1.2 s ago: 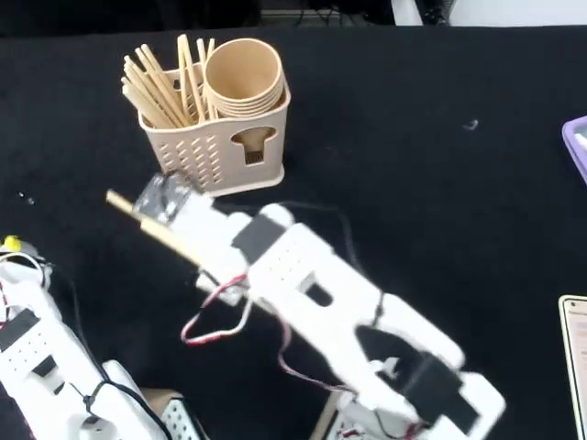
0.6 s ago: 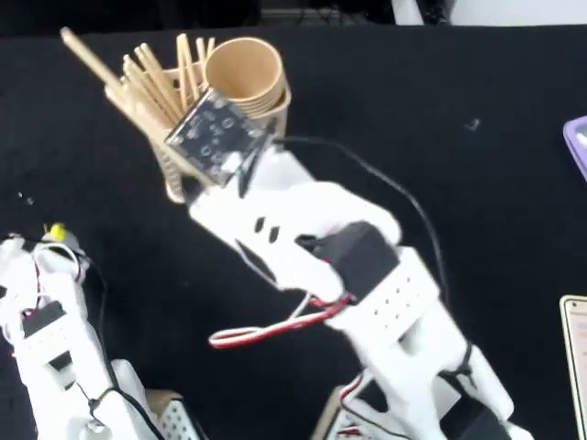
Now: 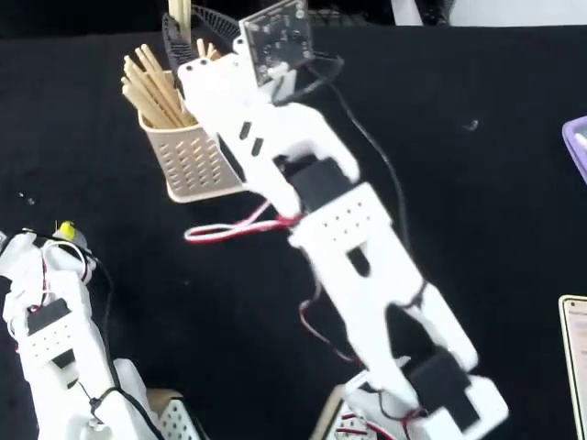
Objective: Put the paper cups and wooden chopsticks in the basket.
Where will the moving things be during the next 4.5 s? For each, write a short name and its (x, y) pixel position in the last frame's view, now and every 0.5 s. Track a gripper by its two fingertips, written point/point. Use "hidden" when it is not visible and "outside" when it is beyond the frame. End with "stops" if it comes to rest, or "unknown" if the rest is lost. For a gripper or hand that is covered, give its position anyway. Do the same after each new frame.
pair of wooden chopsticks: (185, 53) (185, 77) (185, 101) stops
left gripper: outside outside outside (26, 246)/(33, 238) (35, 254)/(43, 248) (51, 269)/(59, 263) (67, 284)/(75, 279) (83, 290)/(91, 286) (100, 290)/(108, 287) (113, 291)/(121, 288)
right gripper: (167, 16)/(189, 7) (174, 26)/(203, 12) (182, 36)/(217, 16) (306, 141)/(323, 136) (360, 204)/(369, 204) (367, 238)/(375, 237) (373, 272)/(382, 271) (376, 285)/(384, 284) stops

